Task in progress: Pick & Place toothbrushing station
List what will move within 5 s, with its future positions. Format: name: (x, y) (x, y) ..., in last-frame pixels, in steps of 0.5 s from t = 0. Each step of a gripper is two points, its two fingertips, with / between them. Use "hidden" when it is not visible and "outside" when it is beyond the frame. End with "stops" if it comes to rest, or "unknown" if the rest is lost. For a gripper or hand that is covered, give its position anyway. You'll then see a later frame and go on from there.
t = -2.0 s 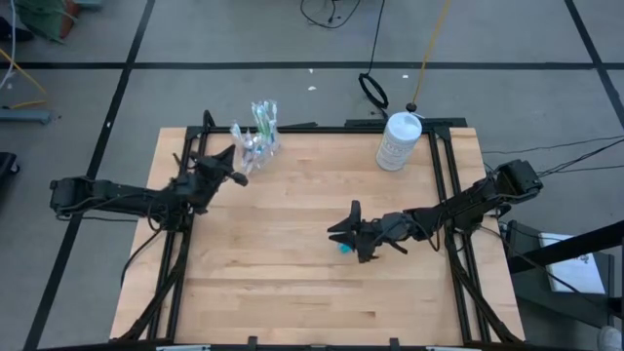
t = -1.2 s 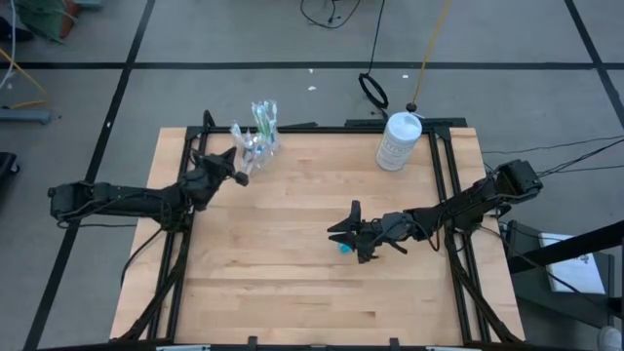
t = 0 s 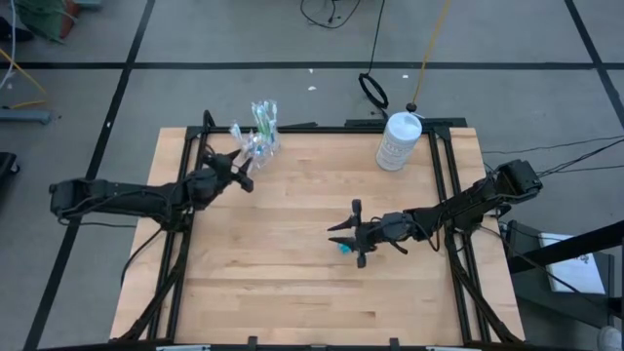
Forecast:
robot's left gripper: (241, 150)/(252, 157) (250, 158)/(260, 167) (264, 172)/(271, 182) (273, 174)/(280, 185) (278, 178)/(284, 190) (278, 179)/(284, 191) (278, 179)/(284, 191) (278, 179)/(284, 191) (280, 183)/(285, 195) stops
robot's right gripper: (329, 238)/(328, 230) (346, 240)/(346, 232) (372, 240)/(372, 233) (362, 244)/(361, 237) (344, 250)/(343, 243) (351, 258)/(347, 246) (358, 231)/(357, 218) (344, 220)/(347, 207) (350, 238)/(355, 229) (340, 234)/(346, 224) (332, 244)/(336, 232)

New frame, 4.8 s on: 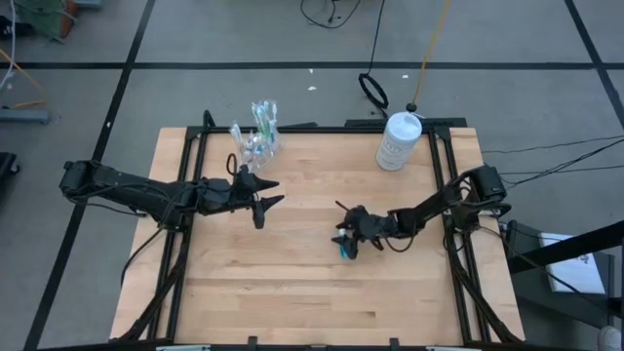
small teal toothpaste tube: (344, 244) (346, 246) (345, 247) (342, 247) (342, 250) (340, 226) (338, 220) (335, 214) (332, 209) (332, 209) (320, 198)
robot's left gripper: (280, 183)/(285, 196) (280, 183)/(285, 196) (280, 183)/(284, 196) (280, 183)/(284, 196) (280, 183)/(284, 196) (288, 196)/(291, 208) (306, 195)/(310, 205) (321, 201)/(324, 211) (324, 207)/(329, 215) (325, 207)/(328, 214) (324, 206)/(326, 210)
robot's right gripper: (332, 242)/(337, 231) (335, 230)/(341, 217) (348, 249)/(355, 239) (339, 254)/(344, 242) (342, 257)/(344, 249) (333, 230)/(334, 220) (324, 217)/(325, 207) (324, 213)/(326, 203) stops

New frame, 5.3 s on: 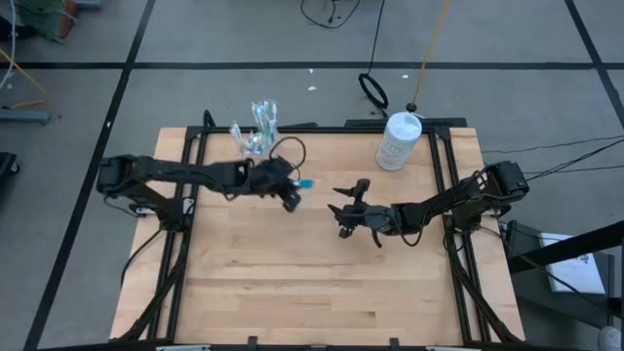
small teal toothpaste tube: (300, 183) (269, 140) (264, 143) hidden hidden hidden (256, 149) stops
robot's left gripper: (299, 185)/(302, 189) (265, 144)/(269, 147) (255, 143)/(259, 147) (251, 144)/(256, 147) (251, 147)/(256, 152) (250, 140)/(258, 148) (238, 126)/(244, 134) (222, 151)/(226, 158) (244, 174)/(246, 181) (248, 181)/(249, 189) (251, 187)/(251, 194)
robot's right gripper: (328, 204)/(333, 189) (325, 213)/(328, 198) (325, 211)/(329, 196) (325, 211)/(329, 196) (326, 212)/(329, 196) (326, 212)/(329, 196) (355, 201)/(358, 190) (393, 178)/(396, 171) (399, 192)/(401, 185) (408, 214)/(407, 206) (397, 222)/(396, 215)

